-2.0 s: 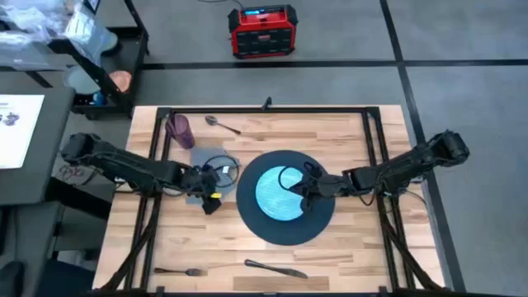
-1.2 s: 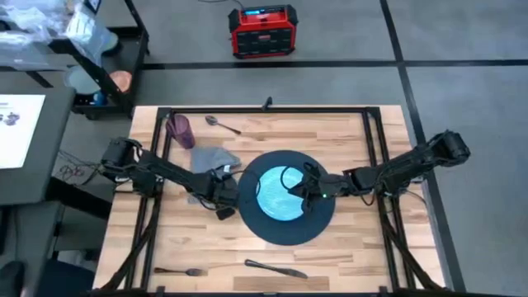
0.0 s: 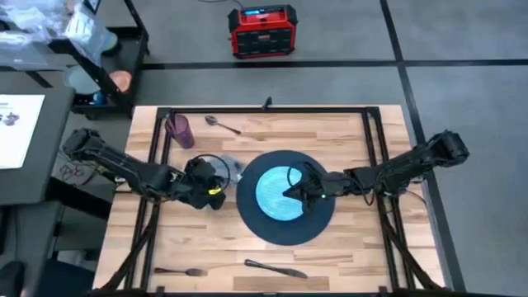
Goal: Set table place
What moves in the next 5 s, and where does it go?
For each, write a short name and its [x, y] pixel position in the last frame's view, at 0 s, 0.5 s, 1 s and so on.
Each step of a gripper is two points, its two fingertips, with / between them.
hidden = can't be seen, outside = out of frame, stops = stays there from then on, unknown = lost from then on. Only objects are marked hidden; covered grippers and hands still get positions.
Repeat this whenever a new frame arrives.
gray cloth napkin: [218, 177] [219, 179] [219, 181] [220, 181] [221, 180] [221, 179] [223, 179] [224, 179] [243, 180] [246, 179] [245, 174]
left gripper: [213, 169]/[210, 167] [213, 169]/[210, 166] [213, 168]/[210, 166] [215, 167]/[212, 165] [217, 167]/[214, 164] [219, 166]/[216, 163] [219, 167]/[216, 163] [220, 168]/[215, 163] [221, 174]/[206, 163] [224, 184]/[209, 172] [228, 188]/[217, 176]
right gripper: [282, 195]/[282, 192] [260, 191]/[259, 184] [238, 186]/[235, 177] [237, 183]/[234, 173] [235, 179]/[232, 169] [233, 175]/[231, 166] [235, 174]/[233, 167] [237, 172]/[236, 169] [251, 171]/[250, 168] [251, 170]/[250, 167] [248, 163]/[247, 160]

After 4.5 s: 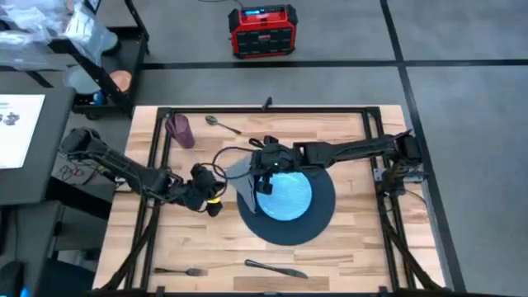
gray cloth napkin: [246, 179] [245, 174] [243, 170] [242, 164] [239, 155] [239, 153] [252, 155] [243, 180] [232, 181] [231, 172] [232, 166]
left gripper: [224, 184]/[209, 172] [228, 188]/[217, 176] [231, 191]/[225, 180] [234, 192]/[232, 182] [235, 185]/[231, 175] [236, 182]/[232, 172] [233, 186]/[230, 177] [225, 192]/[222, 182] [227, 198]/[224, 188] [232, 200]/[229, 191] [237, 200]/[233, 191]
right gripper: [251, 170]/[250, 167] [248, 163]/[247, 160] [245, 156]/[245, 153] [242, 147]/[242, 145] [237, 134]/[237, 131] [237, 131]/[237, 129] [241, 133]/[241, 130] [245, 162]/[244, 159] [239, 166]/[238, 163] [235, 153]/[233, 151] [231, 147]/[230, 144]

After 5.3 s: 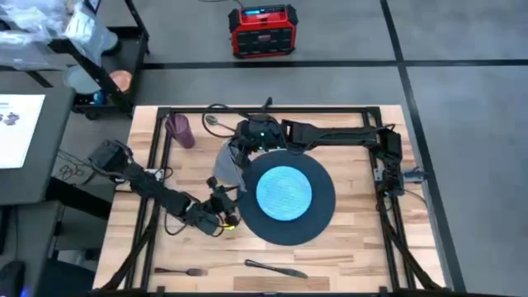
gray cloth napkin: [233, 165] [234, 166] [233, 165] [236, 167] [234, 175] [239, 180] [244, 182] [247, 182] stops
left gripper: [243, 196]/[238, 186] [249, 193]/[243, 184] [249, 189]/[245, 184] [244, 186]/[242, 183] [233, 184]/[231, 183] [225, 186]/[223, 185] [224, 189]/[223, 188] [219, 188]/[217, 187] [219, 194]/[218, 192] [231, 207]/[230, 205] [228, 199]/[228, 198]
right gripper: [230, 146]/[229, 144] [230, 147]/[229, 145] [227, 145]/[226, 143] [231, 151]/[230, 148] [238, 158]/[236, 156] [248, 164]/[247, 161] [254, 166]/[253, 162] [258, 167]/[256, 159] [264, 174]/[262, 165] [290, 191]/[290, 183] [269, 196]/[269, 188]

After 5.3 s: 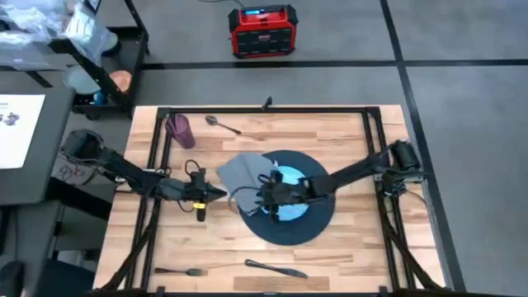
left gripper: [227, 195]/[227, 193] [221, 196]/[221, 194] [217, 197]/[217, 196] stops
right gripper: [257, 199]/[257, 191] [251, 209]/[250, 200] [248, 215]/[245, 207] [249, 214]/[243, 206] [250, 212]/[243, 205] [248, 210]/[241, 204] [246, 208]/[238, 201] [243, 205]/[235, 199] stops

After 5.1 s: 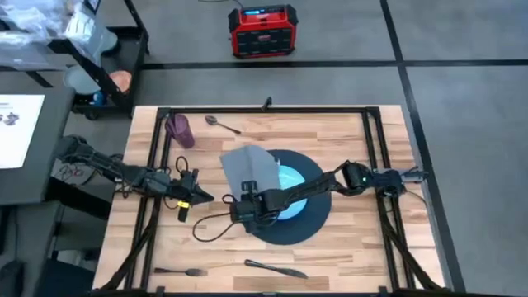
gray cloth napkin: [250, 176] [256, 170] [260, 165] [258, 164] [258, 164] [258, 164] [258, 164] [258, 164] [258, 164] [260, 164] [263, 162]
left gripper: [214, 200]/[214, 198] [215, 200]/[215, 198] [215, 200]/[215, 198] [215, 200]/[215, 198] [215, 200]/[215, 198] [215, 200]/[215, 198] [215, 200]/[215, 198] [213, 202]/[213, 201] [209, 207]/[210, 206] [206, 211]/[206, 209] [206, 211]/[207, 209]
right gripper: [243, 204]/[238, 200] [244, 197]/[239, 195] [244, 192]/[238, 189] [239, 190]/[231, 185] [240, 190]/[232, 184] [241, 190]/[232, 185] [240, 189]/[232, 183] [238, 187]/[233, 183] [237, 186]/[234, 183] [240, 183]/[237, 180] [246, 176]/[244, 174]

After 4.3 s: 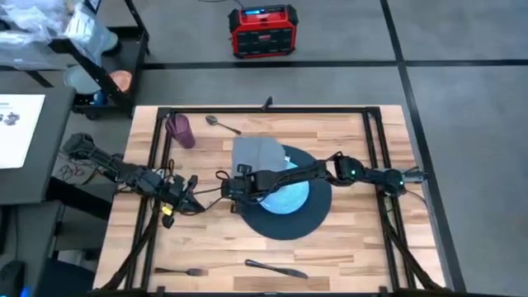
gray cloth napkin: [258, 164] [262, 163] [265, 161] [268, 159] [272, 161] [271, 166] stops
left gripper: [205, 211]/[206, 210] [206, 211]/[207, 209] [206, 211]/[207, 209] [206, 210]/[207, 209] [206, 211]/[207, 209] [205, 211]/[206, 210] [205, 211]/[206, 210] [210, 203]/[210, 201] [211, 200]/[211, 198] [217, 190]/[217, 188] [231, 183]/[231, 182]
right gripper: [237, 186]/[234, 183] [244, 178]/[241, 176] [251, 171]/[248, 169] [257, 164]/[255, 163] [265, 172]/[263, 171] [266, 179]/[263, 177] [267, 178]/[261, 176] [268, 182]/[258, 181] [278, 203]/[269, 206] [306, 208]/[299, 214] [306, 194]/[302, 196]

